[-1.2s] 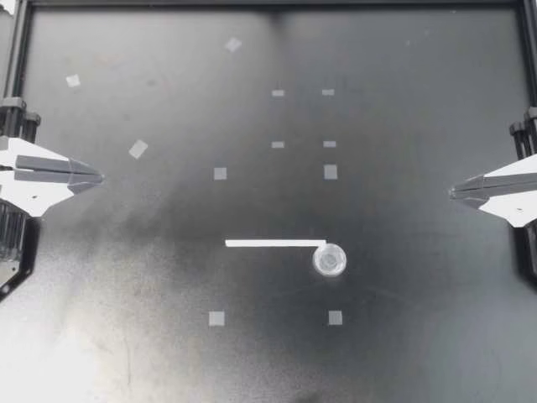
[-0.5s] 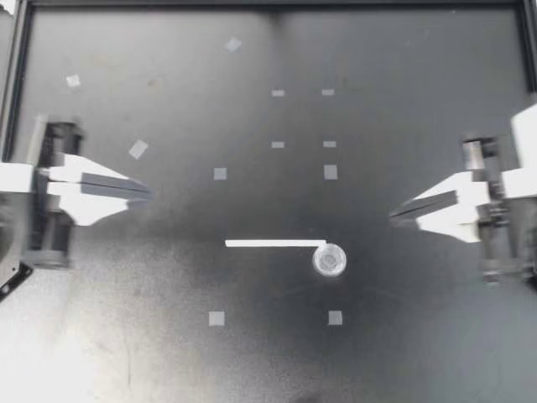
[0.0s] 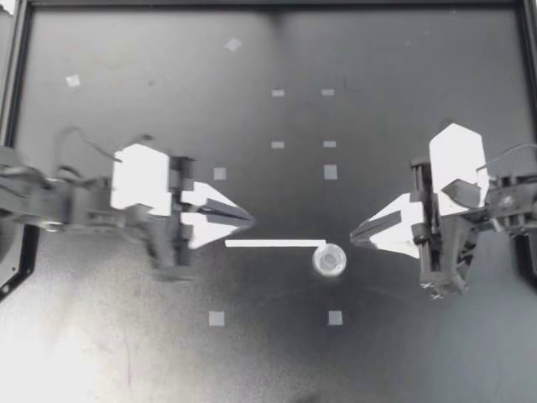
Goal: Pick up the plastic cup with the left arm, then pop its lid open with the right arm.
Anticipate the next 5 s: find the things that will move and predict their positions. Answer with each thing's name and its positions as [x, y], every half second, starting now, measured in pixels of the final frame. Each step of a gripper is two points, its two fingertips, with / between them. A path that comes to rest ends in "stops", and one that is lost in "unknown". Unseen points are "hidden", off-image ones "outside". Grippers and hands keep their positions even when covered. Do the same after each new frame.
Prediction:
clear plastic cup: [329, 260] [329, 260] [329, 260] [329, 260] [329, 260] [330, 270] [329, 273] [330, 277] [330, 267] [320, 242] [310, 217]
clear plastic lid: [330, 259] [330, 259] [330, 259] [330, 259] [330, 259] [338, 272] [338, 274] [339, 278] [340, 267] [326, 241] [312, 214]
robot's left gripper: [243, 215]/[243, 227] [278, 229]/[277, 262] [296, 237]/[295, 275] [310, 238]/[308, 287] [318, 239]/[316, 288] [319, 239]/[317, 288] [324, 252]/[319, 299] [321, 261]/[318, 289] [323, 262]/[321, 279] [285, 189]/[288, 207] [298, 207]/[300, 227]
robot's right gripper: [362, 234]/[362, 234] [349, 257]/[349, 257] [351, 261]/[351, 261] [349, 263]/[349, 263] [348, 263]/[348, 263] [351, 263]/[351, 263] [351, 263]/[351, 263] [351, 263]/[351, 263] [359, 253]/[360, 252] [396, 226]/[385, 209] [348, 206]/[337, 203]

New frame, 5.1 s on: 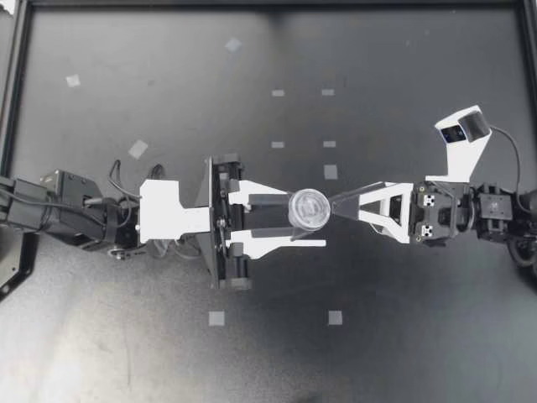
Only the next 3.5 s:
clear plastic lid: [309, 208] [281, 208] [273, 212] stops
robot's right gripper: [347, 203]/[335, 200] [377, 190]/[348, 181] [383, 211]/[373, 153] [378, 219]/[373, 159] stops

